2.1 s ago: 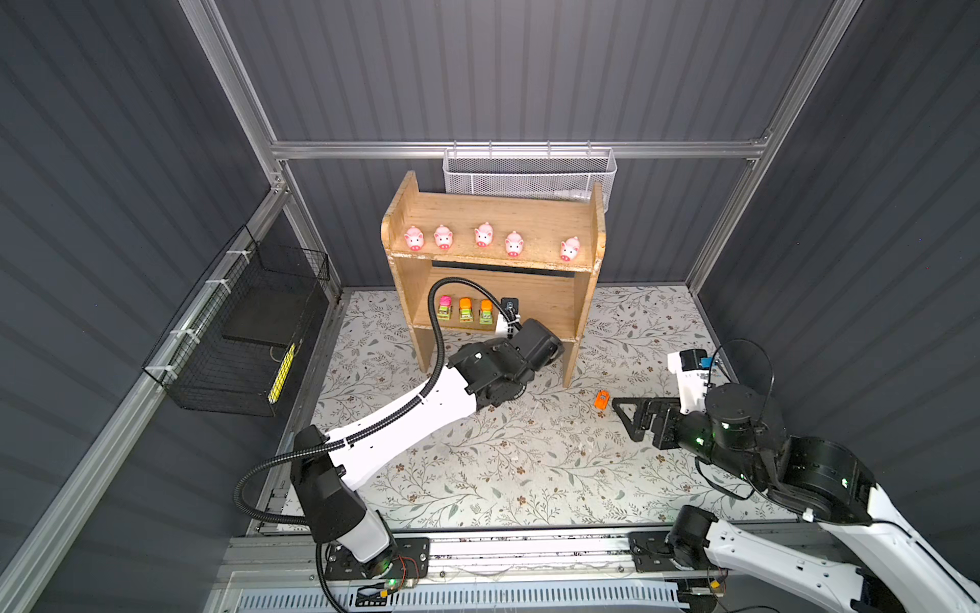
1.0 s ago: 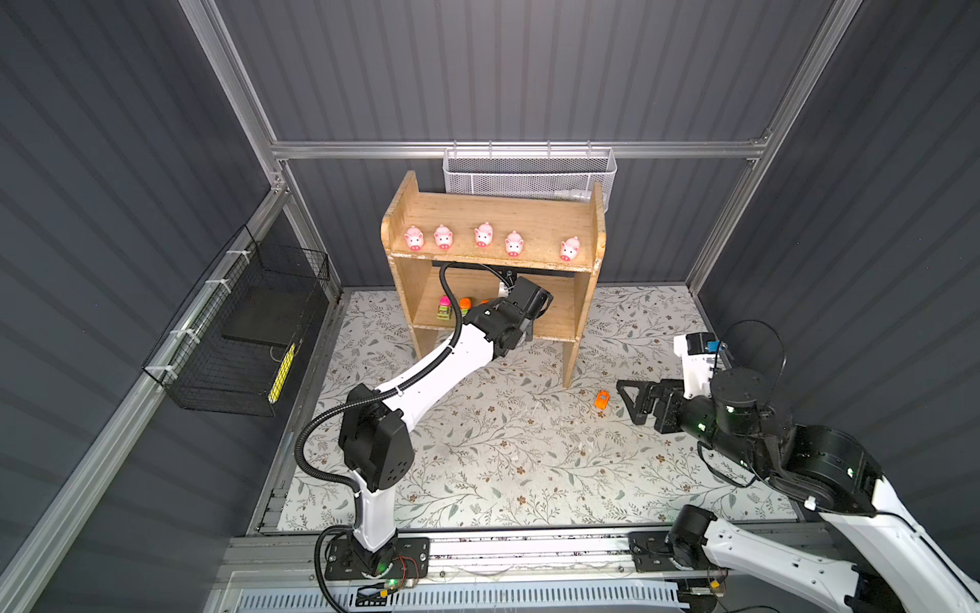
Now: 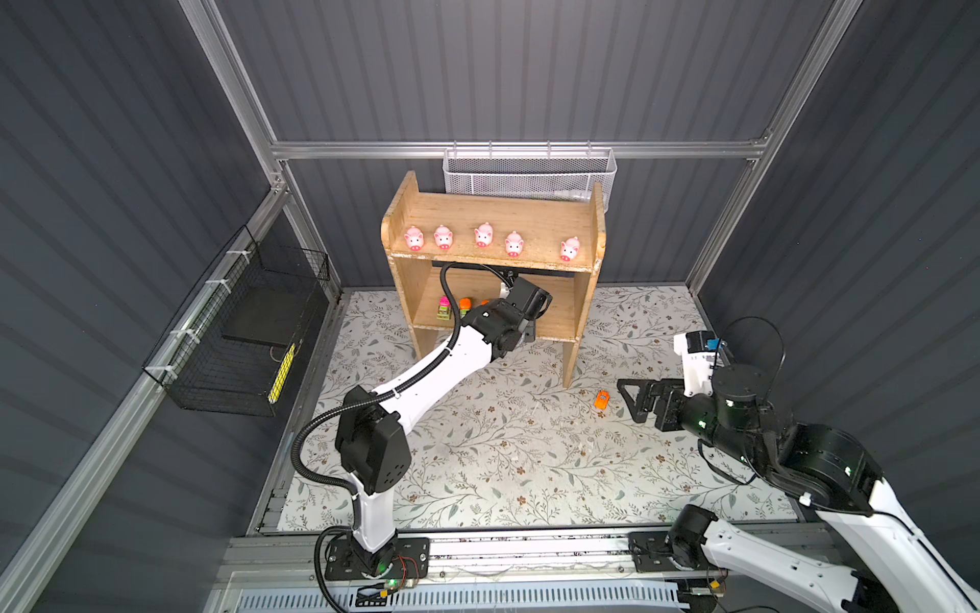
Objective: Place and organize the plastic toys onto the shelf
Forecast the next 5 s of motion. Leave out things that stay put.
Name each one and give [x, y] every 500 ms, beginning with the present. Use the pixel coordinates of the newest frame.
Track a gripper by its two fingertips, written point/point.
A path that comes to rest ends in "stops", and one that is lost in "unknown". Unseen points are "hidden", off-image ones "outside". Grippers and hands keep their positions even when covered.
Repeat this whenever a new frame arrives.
robot's left gripper: [497, 319]/[523, 320] [501, 331]/[529, 332] [524, 401]/[555, 408] [554, 420]/[584, 429] [578, 397]/[606, 405] [588, 397]/[615, 408] [591, 394]/[612, 403] [595, 396]/[607, 401] [596, 397]/[605, 401] [586, 400]/[596, 404] [578, 412]/[588, 417]
robot's right gripper: [618, 383]/[659, 382] [621, 385]/[661, 384] [629, 401]/[667, 401] [643, 438]/[684, 446] [648, 439]/[691, 457] [655, 427]/[698, 447] stops

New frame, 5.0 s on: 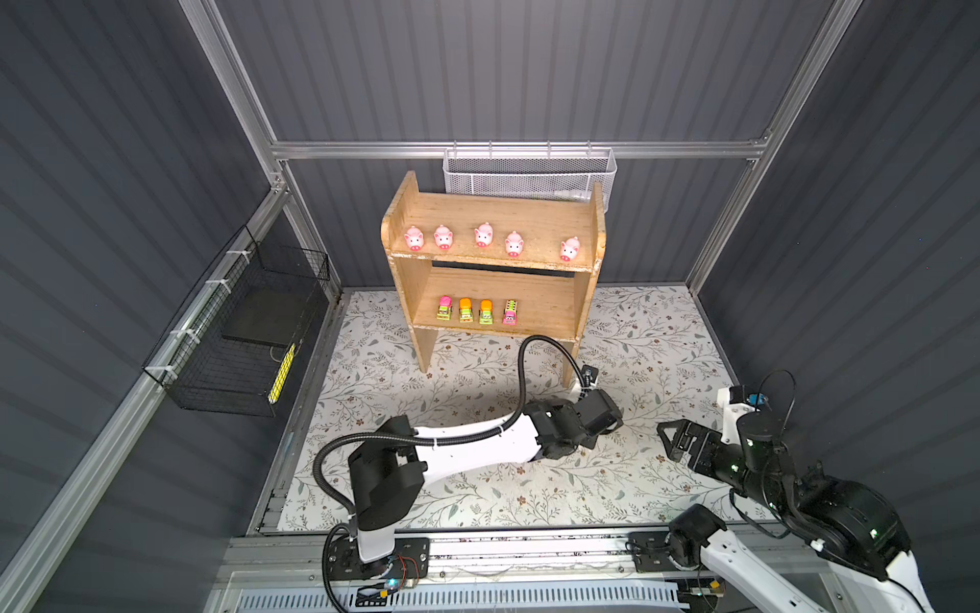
robot's left gripper: [575, 411]/[586, 415] [542, 360]/[554, 362] [532, 336]/[544, 336] [537, 323]/[548, 324] [540, 318]/[551, 318] [534, 317]/[555, 318] [528, 319]/[556, 321] [525, 324]/[555, 326] [488, 375]/[531, 382] [391, 396]/[439, 392] [365, 391]/[407, 380]
robot's right gripper: [659, 426]/[700, 442] [659, 420]/[698, 434] [662, 422]/[700, 434] [634, 410]/[670, 415] [634, 403]/[671, 406] [636, 403]/[673, 406] [637, 402]/[674, 405] [639, 402]/[676, 406] [636, 405]/[674, 408] [634, 397]/[680, 398] [653, 380]/[699, 389]

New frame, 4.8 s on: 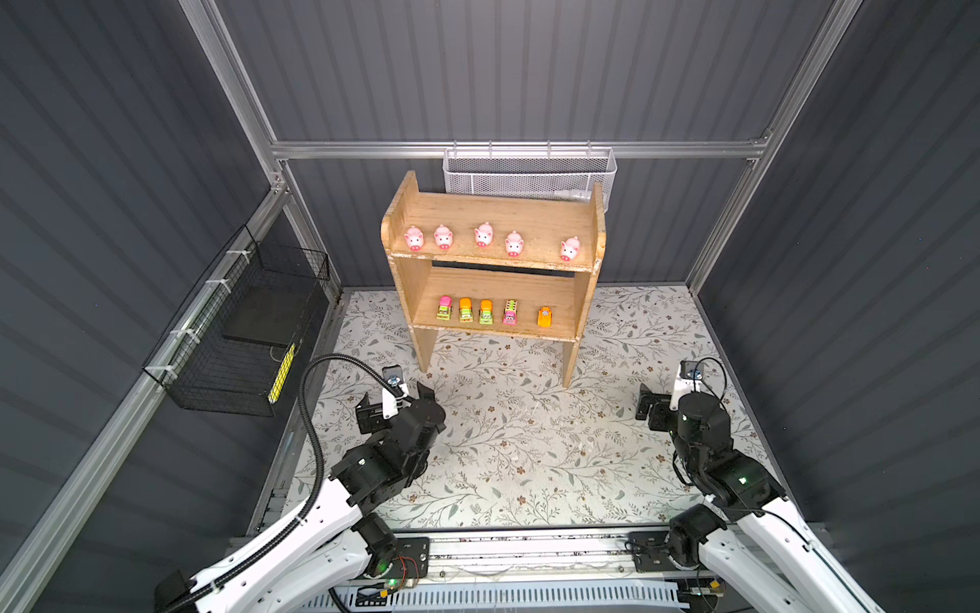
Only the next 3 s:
robot's left gripper: [371, 394]/[417, 385] [357, 389]/[396, 377] [367, 380]/[404, 372] [373, 380]/[408, 374] stops
robot's right gripper: [642, 386]/[689, 390] [672, 368]/[715, 385] [655, 362]/[695, 373] [640, 370]/[676, 375] [633, 362]/[669, 364] stops

